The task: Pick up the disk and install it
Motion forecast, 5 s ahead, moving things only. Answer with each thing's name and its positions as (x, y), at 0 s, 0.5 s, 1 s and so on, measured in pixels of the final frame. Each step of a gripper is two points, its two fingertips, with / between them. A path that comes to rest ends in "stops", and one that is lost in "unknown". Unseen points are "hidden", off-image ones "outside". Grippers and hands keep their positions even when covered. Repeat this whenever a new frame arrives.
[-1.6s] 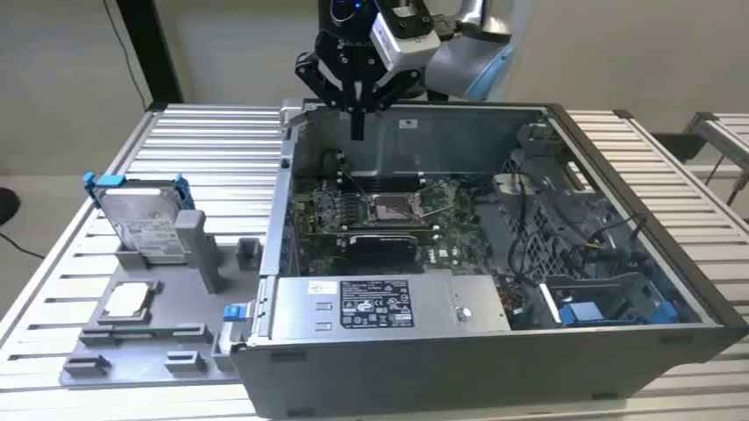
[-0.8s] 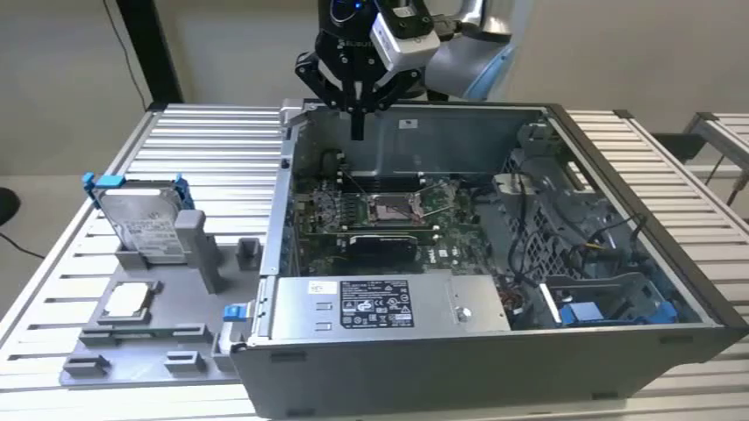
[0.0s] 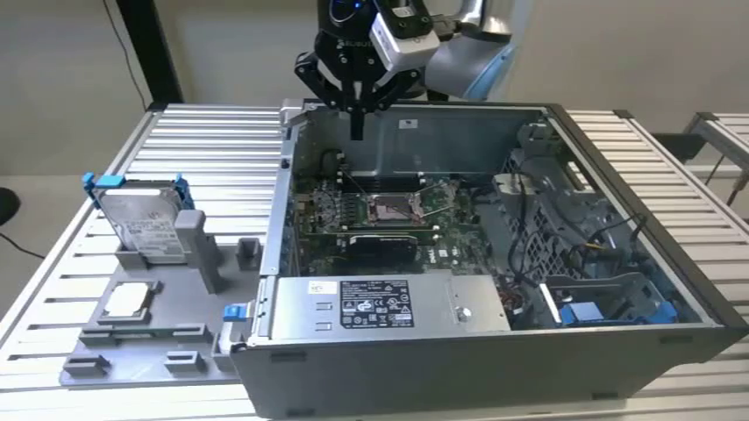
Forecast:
gripper: (360, 134)/(360, 134) (357, 134)/(357, 134) (352, 134)/(352, 134) (345, 134)/(345, 134) (339, 133)/(339, 133) (333, 133)/(333, 133) (327, 133)/(327, 133) (319, 133)/(319, 133) (311, 133)/(311, 133) (301, 133)/(301, 133) (291, 133)/(291, 133)

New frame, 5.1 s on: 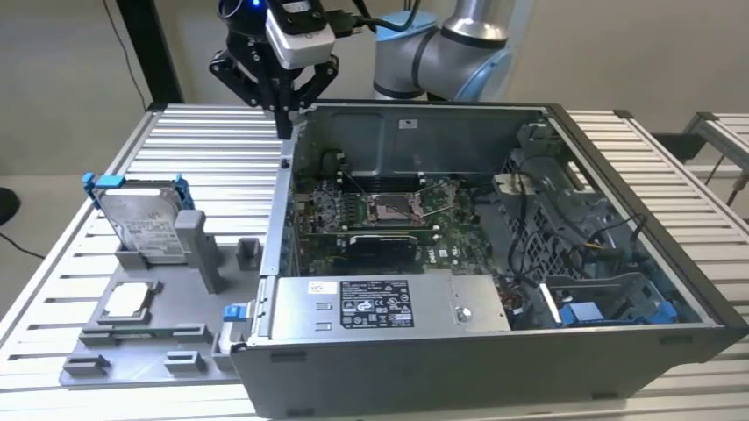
gripper: (289, 133)/(289, 133) (279, 133)/(279, 133) (269, 133)/(269, 133) (259, 134)/(259, 134) (249, 134)/(249, 134) (238, 134)/(238, 134) (226, 134)/(226, 134) (213, 134)/(213, 134) (201, 134)/(201, 134) (188, 134)/(188, 134) (174, 134)/(174, 134)

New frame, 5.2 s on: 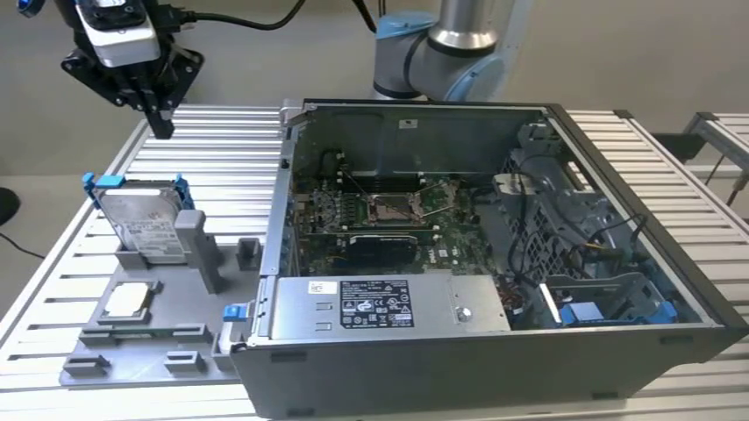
gripper: (168, 134)/(168, 134) (154, 135)/(154, 135) (139, 135)/(139, 135) (123, 135)/(123, 135) (109, 136)/(109, 136) (97, 137)/(97, 137) (92, 140)/(92, 140) stops

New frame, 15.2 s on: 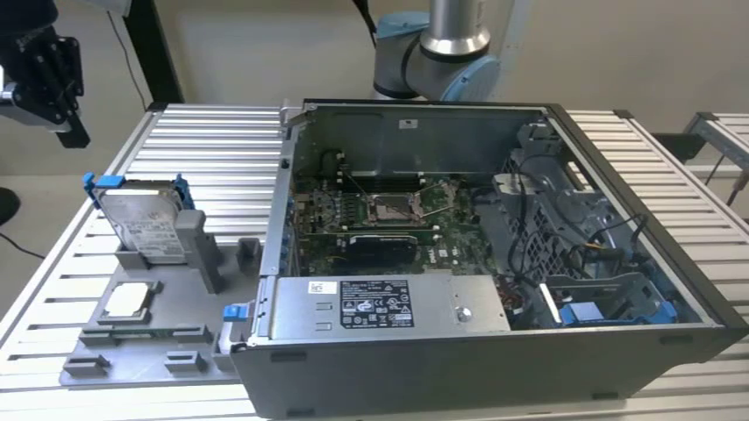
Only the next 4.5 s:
gripper: (79, 145)/(79, 145) (79, 145)/(79, 145) (79, 145)/(79, 145) (79, 145)/(79, 145) (86, 113)/(59, 160) (86, 113)/(59, 160) (86, 113)/(59, 160) (87, 113)/(59, 161) (93, 118)/(60, 166) (99, 124)/(66, 173)

